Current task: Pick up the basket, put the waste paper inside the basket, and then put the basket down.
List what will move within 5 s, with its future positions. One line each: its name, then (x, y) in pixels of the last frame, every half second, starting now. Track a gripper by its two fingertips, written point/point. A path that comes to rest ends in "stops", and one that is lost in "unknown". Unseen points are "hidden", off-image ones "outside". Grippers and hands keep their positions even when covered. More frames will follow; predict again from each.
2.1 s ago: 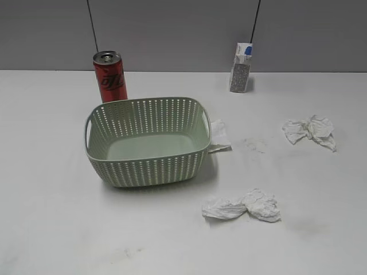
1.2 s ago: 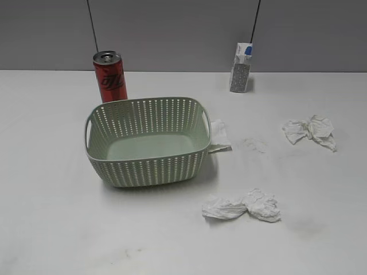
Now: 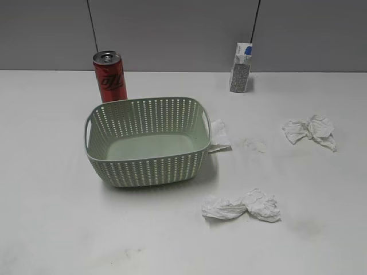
green perforated plastic basket: (148, 142) (148, 142) (148, 142) (148, 142) (146, 141) (135, 130) (106, 117) (114, 123) (111, 124) (106, 123) (108, 122)
robot's left gripper: outside outside/(7, 138) (55, 121)/(86, 126) (80, 147)/(108, 142) (97, 144)/(103, 143) (91, 133)/(91, 133) (55, 97)/(55, 97) (61, 103)/(61, 103) (62, 108)/(62, 108) (51, 112)/(51, 112) (53, 112)/(53, 112)
robot's right gripper: outside outside outside outside outside outside outside (304, 127)/(333, 116) (215, 124)/(236, 111) (205, 140)/(224, 129) (213, 135)/(214, 135)

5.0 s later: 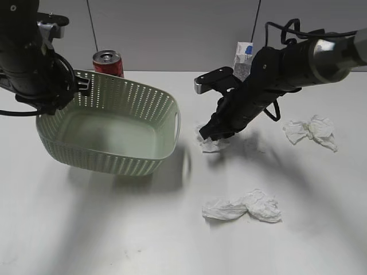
green perforated plastic basket: (108, 123) (114, 118) (122, 114) (130, 116) (139, 133) (140, 135) (140, 135) (142, 132) (143, 132) stops
small folded white tissue: (213, 137) (204, 71) (177, 107) (159, 138) (166, 155) (167, 158) (167, 158) (169, 155) (170, 154) (171, 154) (173, 154)
long twisted white tissue: (242, 206) (242, 206) (242, 206) (242, 206) (242, 206) (240, 188) (232, 121) (169, 90) (151, 112) (140, 140) (140, 144)
robot's left gripper: (53, 112)/(53, 112) (59, 109)/(59, 109) (68, 109)/(68, 109) (79, 107)/(79, 107) (88, 125)/(88, 125) (88, 125)/(88, 125) (88, 125)/(88, 125) (90, 125)/(90, 125) stops
robot's right gripper: (213, 137)/(215, 136) (208, 70)/(208, 70) (146, 117)/(156, 110) (175, 86)/(201, 72) (256, 208)/(278, 186) (253, 219)/(271, 202) (256, 151)/(256, 151) (197, 88)/(197, 88) (158, 126)/(182, 109) (261, 76)/(289, 67) (299, 117)/(326, 113)

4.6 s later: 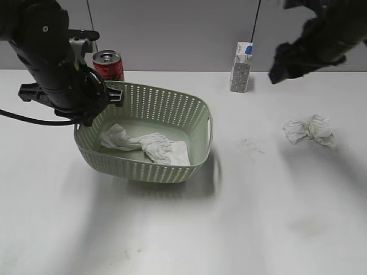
green perforated plastic basket: (143, 132) (146, 132) (147, 134) (146, 136) (147, 135) (150, 131) (162, 116) (180, 104) (186, 118) stops
small folded white tissue: (171, 154) (174, 154) (175, 155) (175, 156) (175, 155) (179, 151) (191, 133) (205, 117) (209, 127) stops
long twisted white tissue: (138, 143) (140, 144) (141, 146) (140, 147) (142, 146) (144, 142) (156, 127) (173, 114) (179, 125) stops
crumpled bow-shaped white tissue: (310, 132) (310, 132) (308, 126) (271, 94) (197, 86) (184, 146) (195, 128) (203, 113) (203, 124) stops
robot's left gripper: (91, 124)/(91, 124) (92, 125)/(92, 125) (93, 128)/(93, 128) (92, 131)/(92, 131) (93, 130)/(93, 130) (94, 129)/(94, 129) (108, 110)/(108, 110) (137, 104)/(137, 104) (123, 116)/(149, 117) (57, 56)/(91, 57) outside
robot's right gripper: (277, 82)/(304, 75) (298, 119)/(325, 115) (302, 133)/(315, 130) (292, 76)/(293, 76) (185, 88)/(187, 87) (163, 128)/(191, 112) (259, 26)/(291, 18) outside outside (345, 34)/outside outside

